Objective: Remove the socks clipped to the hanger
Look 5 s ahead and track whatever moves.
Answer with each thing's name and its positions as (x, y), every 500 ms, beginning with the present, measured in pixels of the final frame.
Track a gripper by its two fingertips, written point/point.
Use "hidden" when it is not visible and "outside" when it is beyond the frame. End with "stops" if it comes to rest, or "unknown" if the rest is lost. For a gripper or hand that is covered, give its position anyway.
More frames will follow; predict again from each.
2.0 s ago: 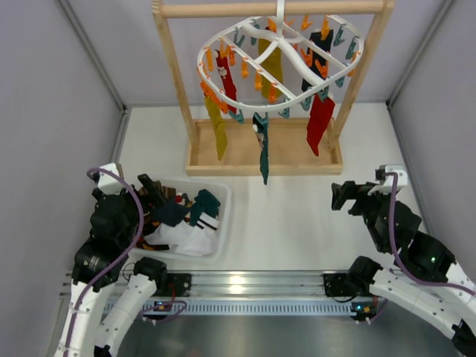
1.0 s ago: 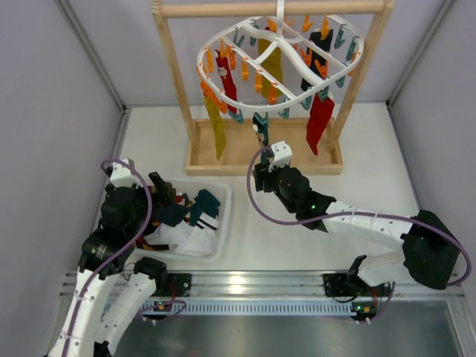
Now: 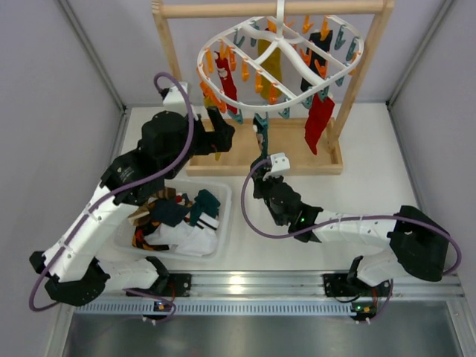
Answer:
dark green sock: (261, 144) hidden hidden hidden hidden hidden (243, 194) (200, 200) (194, 214) stops
robot's left gripper: (201, 131)/(232, 129) (233, 121)/(269, 127) (234, 113)/(266, 118) (238, 113)/(265, 116) (248, 115)/(255, 116) (248, 115)/(256, 116) (204, 137)/(238, 142) (137, 171)/(169, 165) (139, 173)/(171, 167) (181, 180)/(211, 181) (174, 186)/(202, 190)
robot's right gripper: (253, 171)/(254, 170) (249, 172)/(249, 172) (244, 174)/(245, 174) (242, 177)/(242, 176) (239, 177)/(240, 177) (239, 179)/(240, 178) (246, 190)/(246, 190) (197, 193)/(197, 192) (205, 220)/(222, 198) (301, 169)/(329, 163) (308, 159)/(331, 154)

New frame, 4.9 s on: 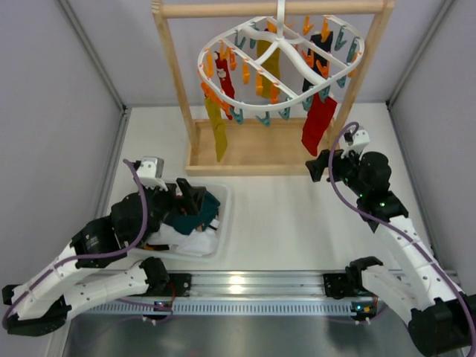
red Santa sock: (318, 123) (322, 120) (317, 123) (320, 121) (318, 123) (320, 121) (319, 120) (296, 132) hidden hidden hidden
mustard yellow sock: (217, 127) (216, 126) (216, 126) (217, 126) (217, 126) (217, 126) (215, 126) (209, 117) (209, 98) (214, 89) (218, 84)
red Santa sock: (225, 83) (226, 83) (226, 83) (227, 83) (226, 83) (227, 83) (227, 83) (224, 74) (242, 65) (253, 61) (258, 57)
mustard yellow sock: (268, 65) (268, 65) (268, 65) (268, 65) (268, 65) (268, 65) (268, 65) (269, 63) (295, 61) (308, 63) (314, 65)
dark navy sock: (317, 61) (315, 60) (316, 61) (315, 60) (316, 61) (316, 61) (316, 61) (317, 66) (337, 76) (339, 84) (337, 90)
robot's left gripper: (177, 185)/(204, 188) (167, 187)/(196, 192) (156, 191)/(186, 191) (155, 191)/(185, 191) (154, 192)/(184, 191) (154, 192)/(184, 191) (157, 187)/(186, 187) (216, 140)/(250, 147) (264, 111)/(302, 123) (254, 101)/(289, 110) (257, 102)/(283, 109)
robot's right gripper: (308, 161)/(331, 157) (272, 179)/(294, 171) (209, 159)/(234, 152) (213, 162)/(238, 155) (269, 170)/(295, 161) (312, 160)/(341, 155) (309, 142)/(310, 142) (279, 162)/(280, 162) (257, 166)/(258, 166) (247, 170)/(248, 169) (236, 171)/(237, 171)

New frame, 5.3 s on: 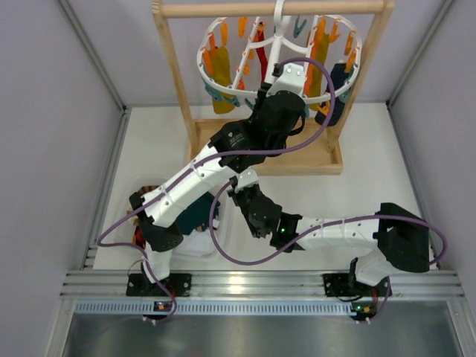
red Santa sock: hidden (240, 184) (248, 202) (221, 191) (183, 202) (154, 211) (150, 211) stops
mustard yellow sock: (221, 80) (212, 80) (216, 89) (210, 93) (212, 95) (212, 94) (212, 94) (213, 95) (213, 96) (211, 93) (207, 89)
red Santa sock: (261, 54) (249, 56) (253, 70) (246, 71) stops
mustard yellow sock: (318, 67) (309, 61) (307, 76) (300, 71) stops
robot's left gripper: (261, 103)/(271, 105) (261, 106)/(272, 109) (221, 129)/(253, 137) (153, 178)/(186, 178) (133, 184)/(165, 177) (139, 184)/(170, 178) (171, 187)/(201, 187) (193, 186)/(222, 190) (215, 157)/(242, 159) (208, 123)/(232, 121) (201, 108)/(225, 106)
robot's right gripper: (234, 173)/(235, 172) (241, 183)/(242, 183) (252, 193)/(253, 193) (221, 181)/(222, 180) (163, 196)/(166, 190) (202, 203)/(217, 180) (289, 168)/(315, 161) (300, 165)/(321, 165) (303, 171)/(321, 163) (298, 179)/(316, 170) (295, 182)/(311, 172)

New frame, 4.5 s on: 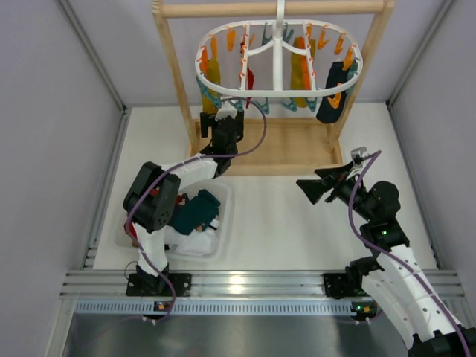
mustard yellow sock: (211, 92) (207, 89) (205, 88) (205, 88) (205, 89) (218, 101) (225, 118) (243, 131) (270, 135) (300, 136) (328, 137)
red Santa sock: (248, 72) (248, 72) (247, 72) (247, 72) (245, 72) (239, 72) (235, 79) (228, 91) (222, 107) (231, 114) (239, 140)
mustard yellow sock: (301, 73) (301, 73) (300, 73) (300, 73) (298, 73) (291, 69) (283, 68) (265, 67) (244, 69) (238, 69) (209, 101)
dark navy sock: (334, 92) (334, 92) (334, 92) (334, 92) (333, 92) (332, 83) (328, 74) (310, 66) (288, 60) (274, 48) (232, 64)
robot's left gripper: (207, 121)/(231, 120) (201, 107)/(224, 105) (194, 104)/(216, 100) (201, 102)/(208, 101) (203, 104)/(203, 104) (228, 131)/(228, 131) (240, 147)/(240, 147) (264, 159)/(264, 159) (290, 154)/(290, 154) (317, 152)/(317, 152) (338, 153)/(338, 153)
robot's right gripper: (298, 179)/(315, 170) (295, 182)/(311, 173) (294, 183)/(308, 173) (293, 183)/(307, 173) (293, 183)/(307, 173) (296, 183)/(311, 171) (304, 186)/(320, 173) (316, 189)/(336, 174) (348, 167)/(379, 160) (358, 142)/(392, 137) (332, 126)/(360, 120)

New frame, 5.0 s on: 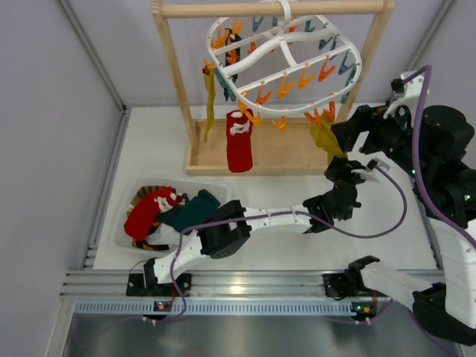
mustard yellow sock: (328, 137) (334, 143) hidden hidden hidden hidden hidden hidden (333, 185) (283, 179) (218, 185)
red Santa sock: (239, 141) (270, 135) (259, 141) (256, 141) (255, 134) (255, 140) (260, 135) (258, 142) (258, 140) (273, 138) (273, 143)
mustard yellow sock: (209, 102) (222, 103) (213, 110) (219, 105) (215, 97) (220, 100) (215, 102) (221, 106) (219, 105) (221, 109) (222, 115)
dark navy sock: (231, 64) (221, 62) (222, 65) (226, 57) (227, 50) (234, 55) (225, 59) (230, 62) (230, 67) (222, 68) (220, 73)
robot's left gripper: (338, 153)/(338, 153) (341, 156)/(341, 156) (342, 156)/(342, 156) (345, 159)/(345, 159) (345, 159)/(345, 159) (346, 160)/(346, 160) (353, 161)/(353, 161) (353, 160)/(353, 160) (342, 168)/(342, 168) (297, 167)/(297, 167) (235, 163)/(235, 163)
robot's right gripper: (332, 126)/(359, 120) (303, 130)/(333, 122) (314, 122)/(341, 115) (317, 114)/(342, 107) (315, 112)/(336, 106) (315, 117)/(337, 111) (317, 112)/(334, 107) (323, 109)/(331, 107) (322, 108)/(331, 106) (335, 106)/(344, 104) (340, 102)/(348, 100)

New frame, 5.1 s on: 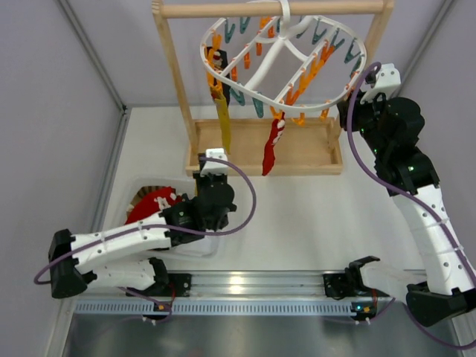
mustard yellow sock: (199, 187) (196, 201) (197, 208) (199, 213) (202, 219) stops
red Santa sock: (272, 145) (278, 139) (275, 144) (276, 144) (275, 139) (276, 141) (276, 140) (277, 140) (292, 139) (317, 141) (326, 141)
mustard yellow sock: (222, 117) (223, 115) (222, 120) (222, 119) (221, 112) (222, 115) (222, 114) (223, 106) (224, 109) (237, 129) (253, 142)
dark navy sock: (220, 74) (220, 73) (217, 73) (215, 71) (215, 68) (216, 69) (223, 68) (233, 63) (230, 68) (215, 90) (208, 111)
robot's left gripper: (211, 164)/(211, 164) (193, 195)/(193, 195) (188, 209)/(214, 207) (194, 215)/(218, 217) (201, 199)/(225, 203) (240, 168)/(262, 184) (258, 141)/(278, 157) (277, 147)/(277, 147) (306, 155)/(306, 155) (322, 159)/(322, 159) (325, 155)/(325, 155)
robot's right gripper: (340, 102)/(349, 100) (340, 102)/(348, 100) (338, 103)/(346, 102) (337, 103)/(345, 102) (336, 104)/(344, 102) (328, 111)/(351, 106) (328, 120)/(356, 114) (317, 137)/(339, 122) (314, 127)/(334, 116) (318, 122)/(341, 112) (310, 118)/(334, 112)

